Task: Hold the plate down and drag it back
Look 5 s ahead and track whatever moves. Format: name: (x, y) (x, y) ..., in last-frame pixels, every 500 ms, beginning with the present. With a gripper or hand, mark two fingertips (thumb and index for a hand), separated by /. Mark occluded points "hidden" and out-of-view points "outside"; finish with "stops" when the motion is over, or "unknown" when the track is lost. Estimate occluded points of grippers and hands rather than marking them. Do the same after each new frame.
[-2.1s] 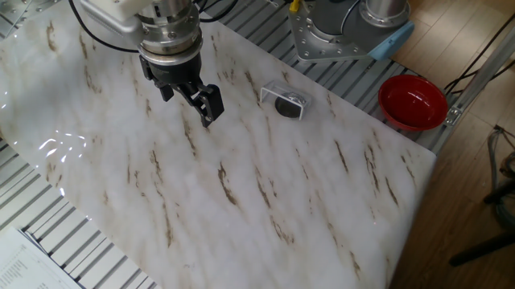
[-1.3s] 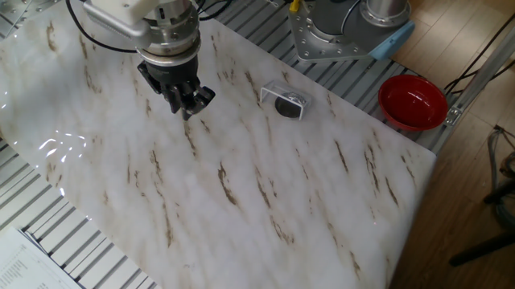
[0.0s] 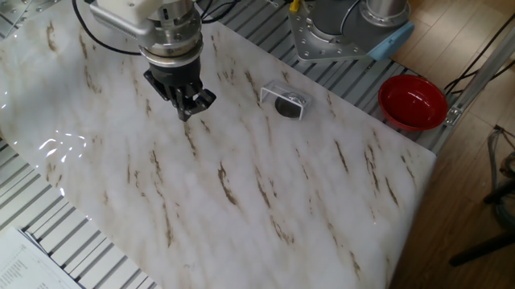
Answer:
gripper: (186, 116)/(185, 116) (190, 117)/(190, 117) (196, 118)/(195, 117) (198, 119)/(198, 118) (206, 114)/(205, 113) (205, 114)/(205, 113) (214, 129)/(214, 129) (226, 146)/(226, 146) (224, 145)/(224, 145) (235, 136)/(234, 136) (248, 133)/(248, 133)

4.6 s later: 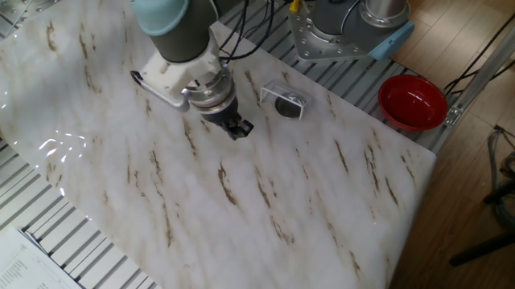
human hand: outside outside outside outside outside (375, 239)/(370, 211) (331, 167)/(328, 140) (301, 118)/(299, 92) (299, 116)/(297, 93) stops
gripper: (236, 135)/(236, 135) (249, 134)/(248, 133) (252, 131)/(251, 131) (247, 130)/(246, 129) (257, 126)/(256, 125) (273, 112)/(273, 111) (283, 109)/(282, 108) stops

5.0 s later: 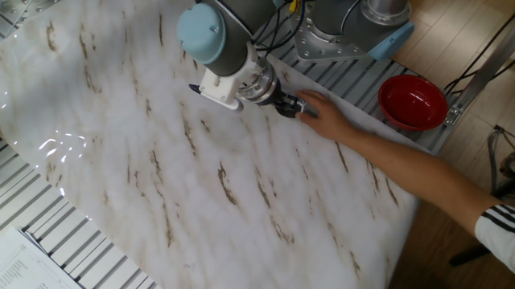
small round metal plate: (290, 104) (286, 104) (282, 107) (273, 112) (263, 118) (258, 122) (251, 128) (244, 132) (239, 136) stops
clear acrylic stand: (286, 99) (285, 100) (283, 102) (278, 106) (273, 112) (269, 116) (263, 122) (257, 127) stops
human hand: (298, 115)/(296, 93) (299, 117)/(295, 94) (297, 120)/(294, 97) (291, 124)/(289, 101) (285, 129)/(284, 107) (281, 134)/(278, 111) (274, 140)/(271, 117) (267, 146)/(264, 122) (312, 207)/(307, 187) outside outside
gripper: (284, 106)/(284, 105) (281, 110)/(280, 110) (276, 113)/(276, 112) (269, 117)/(268, 117) (258, 125)/(258, 125) (252, 129)/(251, 129) (244, 133)/(244, 133) (237, 137)/(237, 137) (231, 140)/(230, 140) (228, 142)/(227, 142) (237, 137)/(237, 136)

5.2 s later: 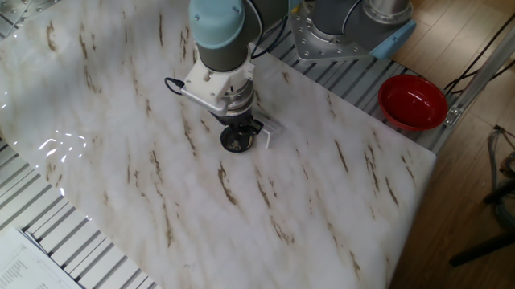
small round metal plate: (237, 138) (237, 138) (237, 138) (234, 140) (232, 143) (224, 150) (224, 150) (222, 153) (220, 156) stops
gripper: (240, 134)/(239, 134) (239, 135)/(239, 135) (232, 145)/(231, 144) (230, 151)/(230, 150) (228, 154)/(228, 154) (223, 155)/(223, 155) (220, 157)/(220, 157) (216, 165)/(216, 164) (213, 164)/(212, 163) (208, 164)/(207, 164) (211, 154)/(210, 154)

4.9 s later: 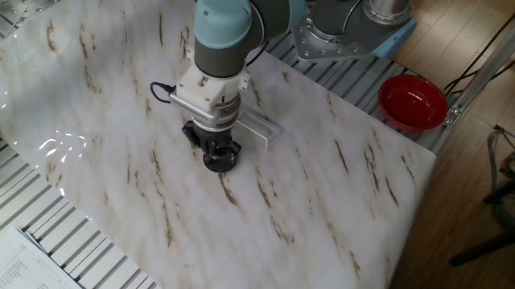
gripper: (211, 160)/(210, 160) (214, 152)/(214, 151) (219, 153)/(218, 153) (221, 158)/(221, 158) (220, 162)/(220, 162) (229, 143)/(228, 142) (228, 146)/(227, 146) (225, 152)/(224, 152) (238, 135)/(237, 135) (239, 145)/(238, 145) (243, 135)/(242, 134)

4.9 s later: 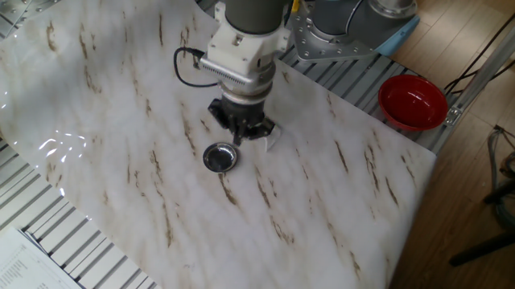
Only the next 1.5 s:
gripper: (240, 141)/(239, 140) (255, 113)/(255, 113) (258, 110)/(257, 110) (258, 120)/(257, 120)

